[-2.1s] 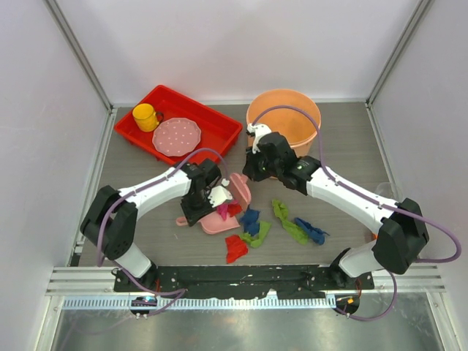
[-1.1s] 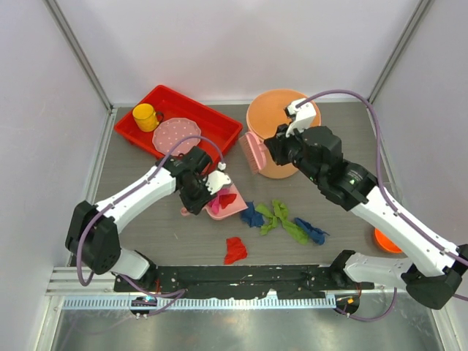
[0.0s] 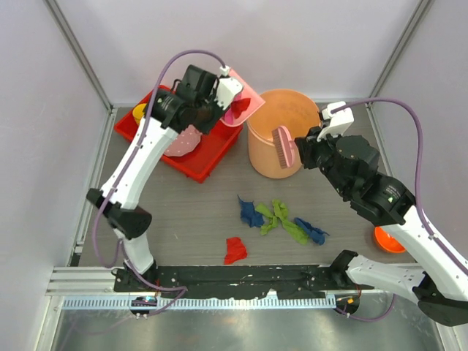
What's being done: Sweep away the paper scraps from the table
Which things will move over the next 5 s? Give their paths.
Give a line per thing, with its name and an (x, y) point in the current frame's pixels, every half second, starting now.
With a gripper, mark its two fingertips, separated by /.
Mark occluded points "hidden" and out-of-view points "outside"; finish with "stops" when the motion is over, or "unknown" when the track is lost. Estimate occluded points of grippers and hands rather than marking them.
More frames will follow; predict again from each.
pink dustpan: (235, 102) (261, 81) (263, 82) (262, 77) (242, 86) (220, 107) (214, 131) (207, 155) (207, 179) (205, 212) (219, 239)
pink hand brush: (285, 146) (286, 147) (284, 148) (283, 150) (263, 174) (245, 199) (243, 204) (242, 210) (245, 199) (260, 190) (259, 190)
magenta paper scrap: (231, 110) (261, 81) (272, 87) hidden hidden hidden hidden hidden hidden hidden hidden
large red paper scrap: (235, 250) (235, 250) (235, 250) (235, 250) (235, 250) (235, 245) (235, 234) (236, 222) (237, 214) stops
robot's left gripper: (208, 122)/(212, 126) (232, 102)/(236, 107) (237, 94)/(238, 99) (236, 88)/(237, 93) (228, 98)/(230, 103) (181, 142)/(185, 147) (181, 162)/(184, 167) (180, 168)/(184, 173) (180, 184)/(182, 189) (178, 215)/(180, 219) (192, 238)/(193, 243)
robot's right gripper: (298, 139)/(301, 138) (299, 139)/(302, 138) (297, 140)/(300, 139) (296, 141)/(298, 141) (282, 153)/(285, 151) (243, 215)/(243, 213) (236, 230)/(236, 228) (237, 208)/(237, 206) (249, 183)/(251, 181) (258, 178)/(260, 176) (256, 176)/(258, 175)

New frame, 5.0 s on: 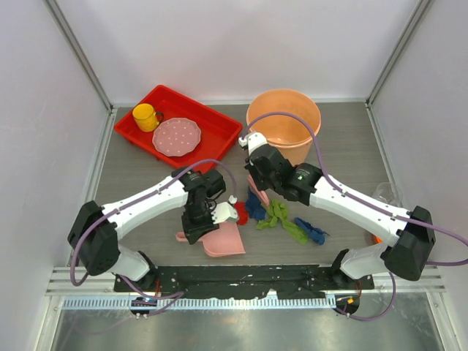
pink dustpan: (219, 238) (214, 234) (208, 228) (206, 222) (210, 214) (213, 207) (215, 198) (216, 180) (217, 155) (231, 126) (246, 98)
pink hand brush: (259, 190) (255, 191) (250, 192) (247, 190) (246, 183) (245, 177) (253, 175) (262, 174) (269, 177) (272, 180) (273, 181)
large red paper scrap: (238, 214) (235, 210) (232, 205) (227, 201) (222, 198) (217, 195) (216, 189) (216, 174) (217, 151) hidden hidden
crumpled blue paper scrap: (254, 206) (252, 208) (249, 209) (244, 208) (238, 205) (231, 201) (231, 193) (233, 177) (235, 154) (248, 128) (262, 102)
short green paper scrap: (268, 217) (266, 217) (263, 218) (259, 217) (252, 214) (245, 211) (240, 206) stops
robot's left gripper: (192, 237)/(193, 242) (187, 239)/(188, 244) (184, 231)/(185, 236) (179, 223)/(181, 227) (186, 216)/(188, 221) (190, 211)/(192, 215) (193, 208)/(195, 212) (194, 190)/(197, 195) (194, 170)/(197, 174) (209, 136)/(213, 140) (223, 113)/(227, 117)
robot's right gripper: (256, 176)/(258, 175) (255, 176)/(257, 175) (248, 178)/(250, 177) (246, 175)/(248, 174) (233, 174)/(235, 173) (238, 166)/(240, 165) (257, 163)/(259, 163) (264, 163)/(266, 163) (271, 168)/(274, 167) (277, 172)/(280, 171) (278, 173)/(280, 172)

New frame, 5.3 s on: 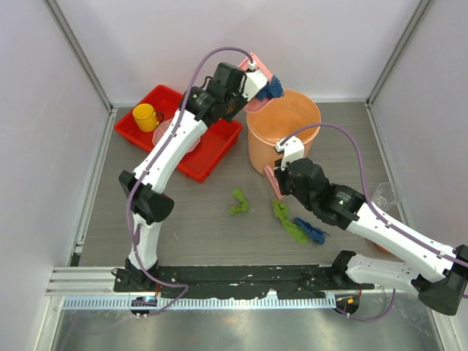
pink dustpan: (253, 84) (263, 80) (274, 82) (279, 78) (283, 77) (288, 79) (277, 83) (268, 75) (225, 84) (191, 142) (192, 195)
pink hand brush: (273, 182) (273, 182) (273, 182) (273, 182) (273, 183) (273, 184) (271, 179) (271, 173) (245, 194) (236, 204) (245, 196)
large red paper scrap: hidden hidden (264, 83) (266, 80) (269, 81) (272, 83) (270, 114) hidden hidden hidden hidden
crumpled blue paper scrap: (270, 89) hidden (283, 92) hidden hidden hidden hidden hidden hidden hidden hidden
robot's left gripper: (229, 106)/(233, 111) (236, 96)/(239, 101) (245, 87)/(246, 92) (250, 74)/(249, 78) (251, 75)/(250, 78) (257, 81)/(256, 84) (237, 76)/(236, 80) (237, 75)/(237, 79) (198, 84)/(201, 89) (160, 158)/(164, 162) (164, 202)/(167, 207)
robot's right gripper: (277, 173)/(279, 172) (276, 173)/(279, 172) (276, 173)/(279, 172) (276, 174)/(278, 172) (276, 173)/(279, 172) (277, 175)/(279, 174) (281, 173)/(283, 172) (287, 169)/(289, 167) (265, 179)/(267, 178) (240, 190)/(242, 188) (247, 182)/(249, 181)

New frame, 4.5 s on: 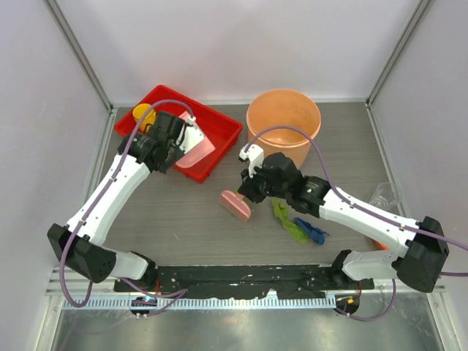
pink dustpan: (190, 144) (192, 196) (207, 213) (210, 211) (213, 209) (216, 207) (224, 213) (231, 222) (231, 221) stops
pink hand brush: (236, 204) (245, 195) (260, 177) (259, 178) (258, 179) (263, 182) (288, 197) (273, 205) (250, 199) (252, 195) (268, 197)
short green paper scrap: (239, 203) (244, 195) (245, 195) (237, 197) (230, 200) (224, 202) (233, 207) (239, 219) (232, 222) stops
long green paper scrap: (289, 222) (289, 222) (289, 222) (289, 222) (289, 222) (289, 222) (287, 223) (275, 226) (258, 225) (261, 222) (260, 221)
long blue paper scrap: (311, 231) (311, 231) (311, 231) (311, 231) (311, 231) (311, 231) (309, 232) (296, 232) (276, 224) (279, 219) (279, 220)
robot's left gripper: (160, 159)/(164, 163) (164, 203)/(167, 208) (180, 216)/(182, 221) (184, 217)/(186, 221) (186, 216)/(188, 220) (191, 213)/(193, 217) (199, 213)/(201, 217) (207, 221)/(208, 226) (206, 220)/(207, 225) (207, 217)/(208, 222) (207, 215)/(208, 220)
robot's right gripper: (241, 189)/(242, 188) (248, 182)/(250, 181) (260, 167)/(262, 165) (246, 174)/(248, 172) (238, 175)/(239, 174) (270, 166)/(272, 165) (293, 181)/(295, 180) (275, 187)/(277, 187) (254, 180)/(256, 180) (259, 177)/(261, 177) (279, 174)/(281, 173)

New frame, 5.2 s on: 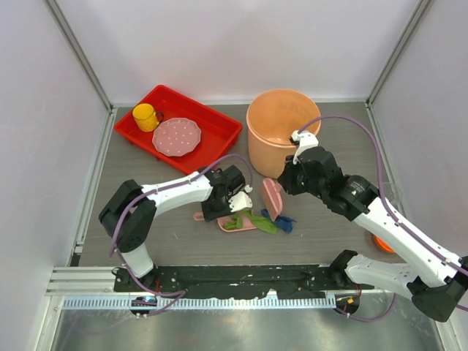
pink dustpan: (233, 217) (233, 217) (233, 216) (235, 216) (238, 208) (242, 192) (236, 177) (225, 155) (230, 128) (248, 101) (265, 80)
pink hand brush: (273, 197) (285, 216) (280, 213) (266, 206) (264, 193) (280, 178) (297, 163) (301, 161) (295, 167) (288, 174) (282, 181)
short green paper scrap: (233, 222) (233, 222) (234, 222) (234, 221) (235, 213) (238, 198) (233, 184) (222, 162) hidden hidden (262, 83)
long green paper scrap: (260, 221) (267, 220) (265, 218) (251, 216) (248, 206) (256, 188) (255, 175) (246, 152) (253, 128) (275, 106) (296, 90)
long blue paper scrap: (279, 221) (293, 224) (293, 221) (277, 215) (271, 207) (276, 198) stops
robot's left gripper: (208, 215)/(208, 220) (207, 215)/(208, 220) (208, 215)/(209, 220) (209, 215)/(210, 219) (213, 212)/(215, 217) (217, 202)/(219, 206) (208, 186)/(210, 190) (200, 171)/(203, 175) (195, 142)/(199, 146) (209, 108)/(213, 112) (236, 91)/(238, 96)
robot's right gripper: (280, 180)/(283, 179) (289, 195)/(292, 195) (285, 194)/(287, 193) (261, 187)/(264, 186) (274, 172)/(276, 172) (287, 164)/(290, 164) (321, 156)/(324, 156) (319, 156)/(322, 155) (309, 162)/(312, 161) (299, 168)/(301, 167) (295, 171)/(298, 170)

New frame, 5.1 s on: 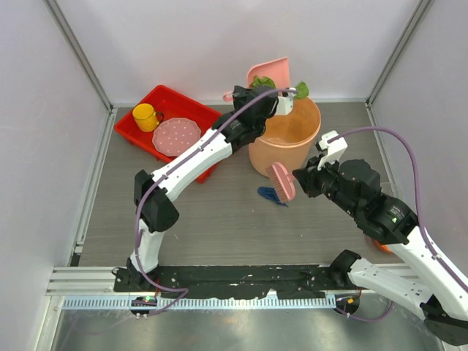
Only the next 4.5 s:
pink dustpan: (266, 80) (273, 83) (266, 76) (234, 165) (226, 208) (230, 211) (233, 205) (234, 196) (232, 176) (228, 148)
pink hand brush: (282, 181) (282, 182) (292, 180) (300, 191) (297, 190) (288, 190) (267, 190) (269, 182) (280, 178) (290, 180)
long blue paper scrap: (275, 195) (275, 195) (275, 195) (275, 195) (275, 195) (272, 196) (255, 201) (244, 193) (233, 176) (224, 155)
robot's left gripper: (237, 90)/(238, 95) (244, 83)/(243, 87) (236, 84)/(237, 89) (203, 168)/(204, 174) (201, 210)/(201, 215) (205, 210)/(206, 215) (210, 205)/(211, 209) (210, 204)/(211, 209) (207, 189)/(209, 194) (201, 136)/(204, 141)
robot's right gripper: (295, 171)/(298, 170) (294, 172)/(297, 171) (302, 171)/(304, 170) (299, 181)/(302, 180) (298, 179)/(300, 178) (289, 179)/(291, 178) (266, 178)/(269, 178) (265, 178)/(268, 177) (293, 168)/(296, 167) (296, 170)/(299, 169)

